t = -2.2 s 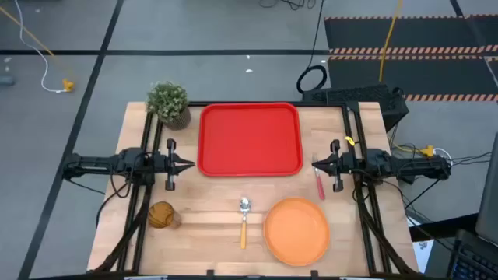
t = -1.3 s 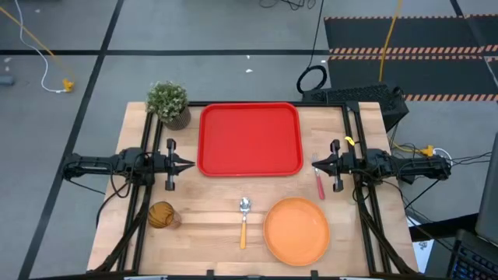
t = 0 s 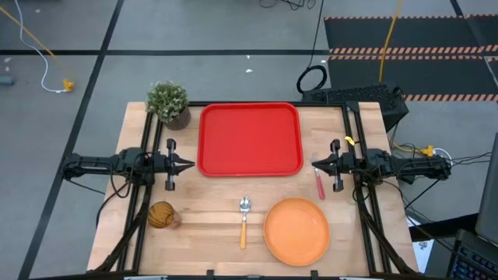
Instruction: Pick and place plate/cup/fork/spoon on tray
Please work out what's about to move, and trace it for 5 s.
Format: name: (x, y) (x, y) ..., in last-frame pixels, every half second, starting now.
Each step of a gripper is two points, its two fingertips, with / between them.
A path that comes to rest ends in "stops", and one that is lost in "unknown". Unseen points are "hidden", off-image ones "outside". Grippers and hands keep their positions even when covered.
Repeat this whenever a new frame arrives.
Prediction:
robot's left gripper: (195, 164)/(195, 166) (195, 164)/(195, 166) (195, 164)/(195, 166) (195, 164)/(195, 165) (195, 164)/(195, 165) (192, 158)/(192, 159) (191, 143)/(191, 144) (192, 158)/(192, 159) (165, 204)/(166, 205) (156, 217)/(167, 223) (163, 221)/(171, 226)
robot's right gripper: (311, 166)/(311, 166) (317, 156)/(317, 156) (323, 143)/(323, 143) (329, 129)/(329, 129) (314, 128)/(314, 128) (290, 145)/(290, 145) (278, 147)/(278, 147) (272, 154)/(272, 154) (267, 168)/(267, 168) stops

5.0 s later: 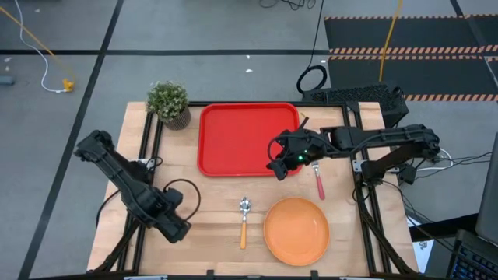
amber translucent cup: hidden hidden (160, 210) (190, 171) (220, 126) (225, 90) (219, 83) (218, 87) (219, 93) (216, 101) (213, 108)
robot's left gripper: (163, 221)/(171, 226) (165, 222)/(169, 226) (165, 217)/(166, 217) (183, 181)/(183, 181) (214, 127)/(215, 127) (223, 97)/(223, 97) (207, 81)/(207, 81) (218, 91)/(218, 91) (220, 96)/(220, 97) (217, 116)/(217, 116) (213, 116)/(213, 117)

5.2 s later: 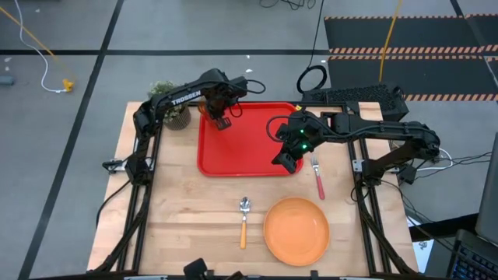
orange plate: (296, 231) (296, 231) (296, 231) (296, 231) (296, 231) (296, 231) (296, 231) (296, 231) (296, 231) (296, 231) (288, 224)
robot's left gripper: (212, 115)/(212, 116) (211, 114)/(212, 115) (211, 113)/(212, 115) (208, 107)/(212, 115) (208, 106)/(213, 114) (204, 108)/(210, 116) (197, 115)/(203, 123) (197, 133)/(202, 141) (197, 135)/(202, 143) (197, 132)/(202, 140) (196, 129)/(203, 137)
robot's right gripper: (272, 163)/(272, 163) (272, 163)/(272, 163) (272, 166)/(272, 166) (273, 168)/(273, 168) (272, 166)/(272, 166) (284, 173)/(287, 171) (294, 187)/(302, 181) (312, 211)/(320, 205) (314, 212)/(322, 206) (316, 211)/(319, 209) (314, 211)/(314, 211)

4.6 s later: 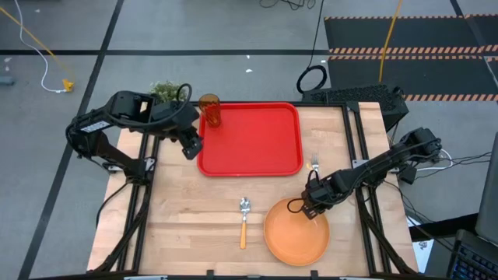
orange plate: (296, 231) (286, 222) (267, 184) (251, 154) (242, 149) (235, 143) (238, 143) (241, 142) stops
robot's left gripper: (197, 130)/(202, 139) (196, 126)/(202, 135) (194, 120)/(202, 129) stops
robot's right gripper: (317, 211)/(318, 210) (314, 209)/(314, 209) (297, 177)/(297, 177) (281, 147)/(281, 147) (269, 138)/(270, 138) (260, 133)/(260, 133) (262, 132)/(262, 132) (265, 131)/(265, 131) (269, 135)/(269, 135) (265, 133)/(267, 133) (276, 129)/(280, 129)

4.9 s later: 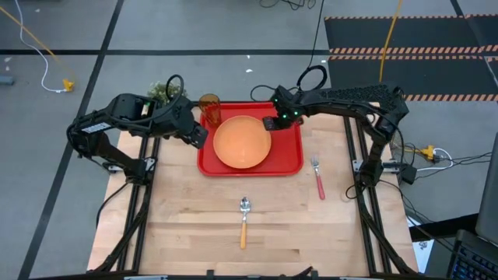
fork with pink handle: (318, 178) (318, 178) (318, 178) (318, 178) (318, 178) (318, 178) (319, 178) (323, 177) (325, 177) (322, 176) (309, 166)
robot's right gripper: (271, 130)/(275, 129) (294, 139)/(303, 138) (312, 162)/(324, 160) (319, 174)/(330, 171) (314, 175)/(325, 173) (315, 175)/(327, 172) (316, 175)/(326, 173) (319, 175)/(325, 174) (322, 175)/(324, 175) (318, 177)/(319, 177) (310, 173)/(311, 173)

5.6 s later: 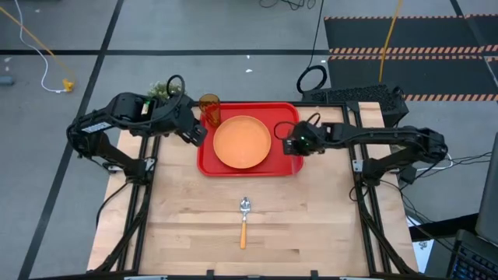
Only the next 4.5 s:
fork with pink handle: (293, 153) (287, 146) (281, 140) (278, 138) (278, 140) stops
robot's left gripper: (193, 114)/(202, 121) (193, 115)/(202, 122) (193, 117)/(202, 123) (192, 113)/(202, 119) (192, 112)/(201, 118) (192, 113)/(201, 118) (192, 113)/(201, 118) (194, 122)/(203, 126) (205, 164)/(214, 169) (228, 194)/(236, 197)
robot's right gripper: (289, 151)/(290, 151) (273, 141)/(274, 141) (276, 133)/(277, 133) (277, 137)/(278, 137) (275, 141)/(276, 141) (274, 140)/(276, 141) (274, 140)/(277, 140) (283, 138)/(286, 138) (291, 149)/(294, 149) (297, 165)/(300, 164)

